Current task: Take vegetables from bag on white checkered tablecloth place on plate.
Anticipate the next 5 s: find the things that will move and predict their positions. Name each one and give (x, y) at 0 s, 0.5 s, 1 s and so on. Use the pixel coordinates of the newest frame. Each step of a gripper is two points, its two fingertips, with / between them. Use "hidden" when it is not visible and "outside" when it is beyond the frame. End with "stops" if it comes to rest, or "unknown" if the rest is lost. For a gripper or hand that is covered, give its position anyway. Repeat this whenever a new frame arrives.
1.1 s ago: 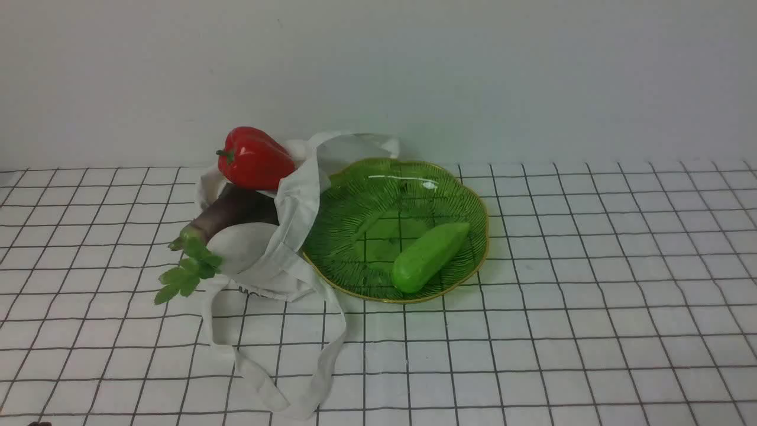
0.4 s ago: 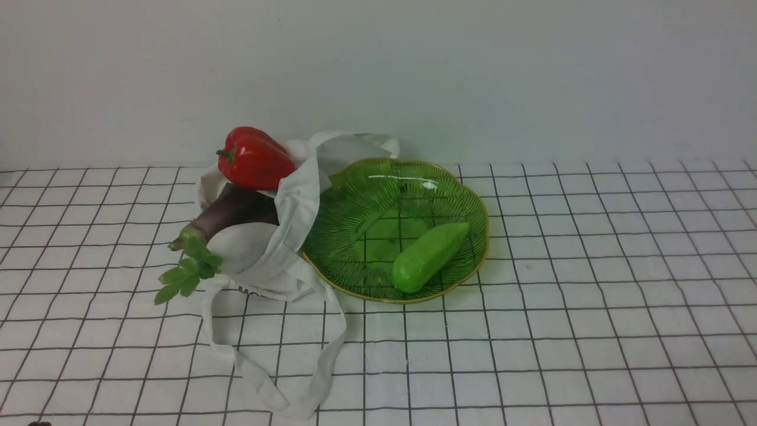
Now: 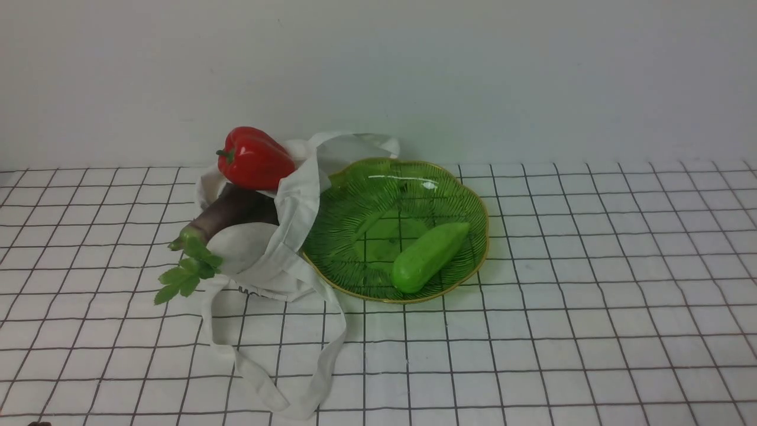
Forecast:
red bell pepper: (255, 159) (255, 159) (255, 159) (255, 159) (255, 159) (255, 159) (254, 163) (253, 169) (249, 162) (245, 145) (340, 173)
robot's left gripper: outside outside (88, 408)/(88, 408) (128, 333)/(128, 333) (169, 210)/(192, 208) (209, 151)/(263, 145) (225, 135)/(271, 134) (228, 144)/(264, 145) (225, 146)/(261, 148) (215, 121)/(252, 123) (331, 110)/(370, 108)

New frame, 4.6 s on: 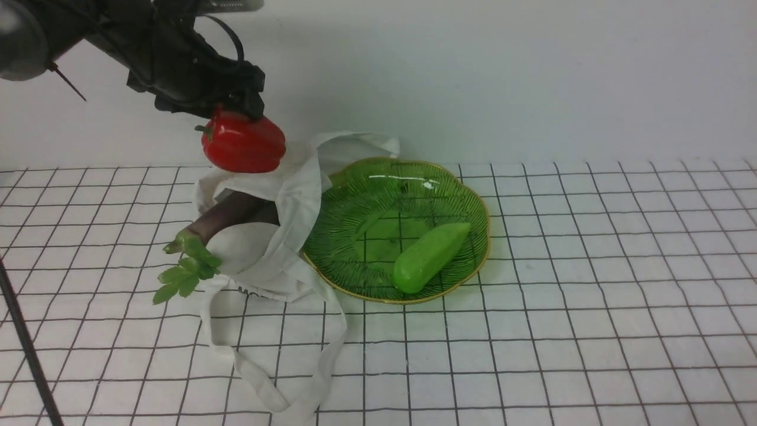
red bell pepper: (244, 141) (375, 185) (428, 205) (427, 210) stops
robot's left gripper: (216, 106)/(254, 107) (380, 140)/(418, 141) (408, 168)/(448, 172) (391, 134)/(432, 142) (265, 111)/(265, 111) (200, 292)/(200, 292) (176, 368)/(176, 368) (89, 384)/(89, 384) outside stops

